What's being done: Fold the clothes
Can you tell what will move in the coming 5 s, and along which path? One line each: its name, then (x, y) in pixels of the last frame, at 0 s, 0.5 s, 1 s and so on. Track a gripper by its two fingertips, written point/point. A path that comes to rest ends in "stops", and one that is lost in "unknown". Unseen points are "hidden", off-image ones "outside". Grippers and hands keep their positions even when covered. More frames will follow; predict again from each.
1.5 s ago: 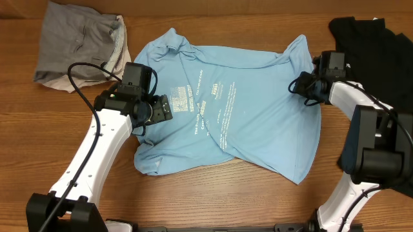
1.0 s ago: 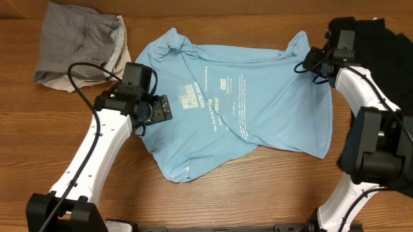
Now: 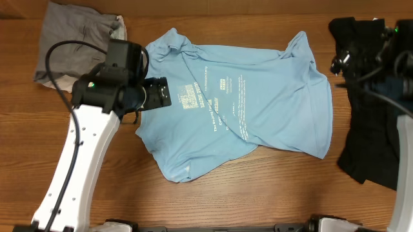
light blue t-shirt: (231, 102) (231, 102) (231, 102) (231, 102) (231, 102) (231, 102) (231, 100) (231, 96) (231, 94) stops
robot's left gripper: (136, 101)/(166, 94) (122, 123)/(157, 115) (147, 152)/(179, 146) (172, 162)/(194, 161) (181, 172)/(190, 173) (183, 176)/(189, 176) (169, 144)/(169, 144) (155, 121)/(155, 121) (155, 120)/(155, 120) (155, 118)/(155, 118) (152, 117)/(152, 117)
robot's right gripper: (333, 60)/(366, 82) (335, 104)/(371, 129) (312, 140)/(341, 164) (300, 141)/(326, 163) (301, 137)/(326, 159) (301, 135)/(327, 156) (299, 143)/(322, 162) (298, 156)/(313, 168) (293, 162)/(297, 165) (295, 161)/(295, 161) (303, 145)/(303, 145)

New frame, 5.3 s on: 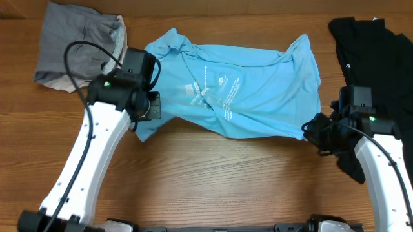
light blue t-shirt: (228, 89) (228, 100) (227, 111) (224, 114) (222, 116) (222, 116) (220, 115) stops
robot's left gripper: (144, 110)/(144, 110) (131, 113)/(132, 113) (119, 131)/(119, 131) (127, 118)/(127, 118) (140, 110)/(141, 110) (147, 108)/(147, 108) (136, 116)/(136, 116) (117, 118)/(134, 117) (119, 62)/(149, 59) (173, 57)/(197, 64) (178, 57)/(195, 62)
robot's right gripper: (307, 137)/(307, 137) (327, 131)/(327, 131) (360, 147)/(360, 147) (354, 135)/(354, 135) (336, 126)/(337, 126) (328, 130)/(328, 130) (322, 142)/(322, 142) (315, 147)/(321, 152) (320, 100)/(339, 112) (311, 85)/(331, 95) (312, 84)/(331, 94)

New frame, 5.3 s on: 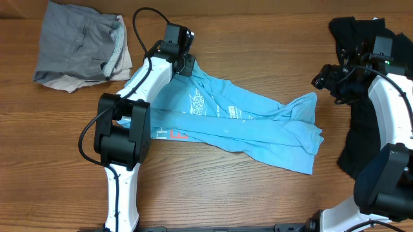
light blue t-shirt: (217, 114) (217, 114) (217, 113) (216, 110) (221, 95) (227, 105) (227, 106) (223, 106) (221, 106) (245, 104) (243, 103)
robot's left gripper: (180, 61)/(184, 63) (177, 51)/(177, 51) (176, 54)/(176, 54) (172, 41)/(172, 41) (164, 49)/(164, 49) (154, 91)/(154, 91) (139, 108)/(158, 111) (120, 97)/(140, 97) (120, 78)/(141, 77) stops
robot's right gripper: (312, 83)/(331, 92) (303, 83)/(318, 89) (303, 94)/(314, 99) (318, 76)/(318, 76) (334, 73)/(335, 73) (329, 79)/(329, 79) (320, 85)/(334, 91) (308, 99)/(327, 107) (308, 102)/(309, 102) (351, 94)/(351, 94) (299, 85)/(299, 85)

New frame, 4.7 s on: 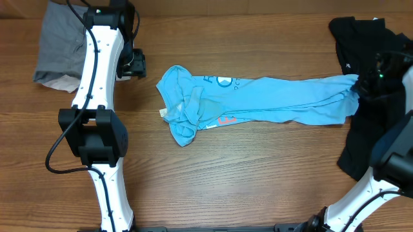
light blue t-shirt: (254, 103) (236, 103) (229, 103) (230, 102) (231, 102) (231, 103) (220, 104) (198, 102) (221, 101) (227, 106) (226, 106)
robot's left gripper: (117, 79)/(139, 77) (116, 77)/(140, 76) (119, 76)/(144, 74) (155, 98)/(176, 96) (165, 101)/(188, 101) (186, 100)/(202, 102) (160, 113)/(161, 113) (153, 91)/(154, 91) (211, 81)/(212, 81) (218, 89)/(240, 94) (215, 45)/(246, 50)
robot's right gripper: (350, 89)/(350, 89) (272, 83)/(273, 83) (251, 86)/(268, 88) (269, 83)/(294, 89) (269, 82)/(295, 88) (269, 82)/(295, 88) (278, 82)/(278, 82) (246, 96)/(246, 96) (245, 104)/(245, 104) (266, 68)/(274, 72) (294, 47)/(305, 54)

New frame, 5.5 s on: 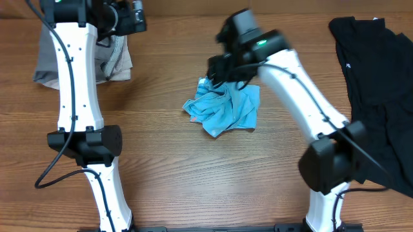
robot's left gripper: (113, 32)/(146, 23) (98, 37)/(132, 28) (99, 40)/(133, 32) (98, 37)/(132, 30) (96, 37)/(130, 29) (96, 37)/(130, 29) (96, 36)/(130, 29) (95, 32)/(130, 30) (95, 32)/(130, 30) stops
robot's right gripper: (208, 78)/(227, 75) (209, 100)/(217, 100) (245, 99)/(245, 99) (236, 79)/(258, 77) (212, 94)/(227, 89) (246, 76)/(246, 76) (253, 75)/(272, 78) (222, 96)/(242, 94) (226, 91)/(246, 100) (236, 116)/(236, 116) (250, 122)/(250, 122)

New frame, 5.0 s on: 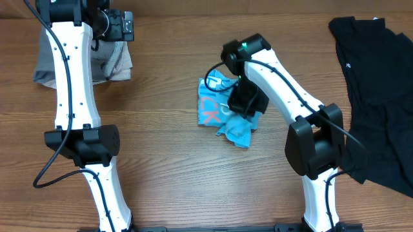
light blue t-shirt: (230, 108) (234, 109) (236, 109) (236, 109) (236, 109) (236, 109) (225, 98) (216, 89) stops
robot's left gripper: (96, 35)/(131, 33) (99, 37)/(134, 35) (163, 66)/(192, 68) (198, 89)/(224, 96) (208, 109)/(231, 118) (209, 105)/(231, 117) (179, 80)/(202, 94) (177, 68)/(201, 85) (197, 92)/(213, 112) (206, 113)/(208, 115) (223, 112)/(236, 130)
robot's right gripper: (250, 122)/(250, 122) (247, 111)/(272, 119) (310, 49)/(338, 69) (330, 49)/(358, 70) (337, 52)/(365, 72) stops

